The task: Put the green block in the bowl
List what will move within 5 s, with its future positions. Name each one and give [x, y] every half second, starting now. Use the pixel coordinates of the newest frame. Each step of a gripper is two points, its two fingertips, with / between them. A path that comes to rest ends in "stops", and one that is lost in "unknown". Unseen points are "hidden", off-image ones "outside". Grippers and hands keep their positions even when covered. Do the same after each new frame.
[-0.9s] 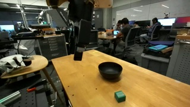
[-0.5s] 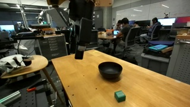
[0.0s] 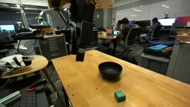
green block: [120, 96] [120, 96] [120, 96] [120, 96] [120, 96] [120, 96] [119, 96] [122, 94] [126, 85] [127, 71] [121, 63]
gripper: [80, 61]/[74, 55] [96, 77]/[90, 69] [114, 85]/[105, 76] [122, 93]/[113, 83] [123, 97]/[114, 85] [121, 99]/[113, 87] [119, 99]/[114, 93] [121, 98]/[117, 92] [128, 89]/[123, 85] [131, 73]/[125, 70] [122, 64]/[117, 63]

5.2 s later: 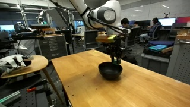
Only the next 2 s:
green block: [117, 61] [109, 64] [108, 71] [108, 73] [108, 73]
gripper: [118, 63]/[113, 62] [110, 67]/[106, 65] [110, 74]/[105, 72] [116, 71]/[106, 67] [121, 65]/[110, 62]

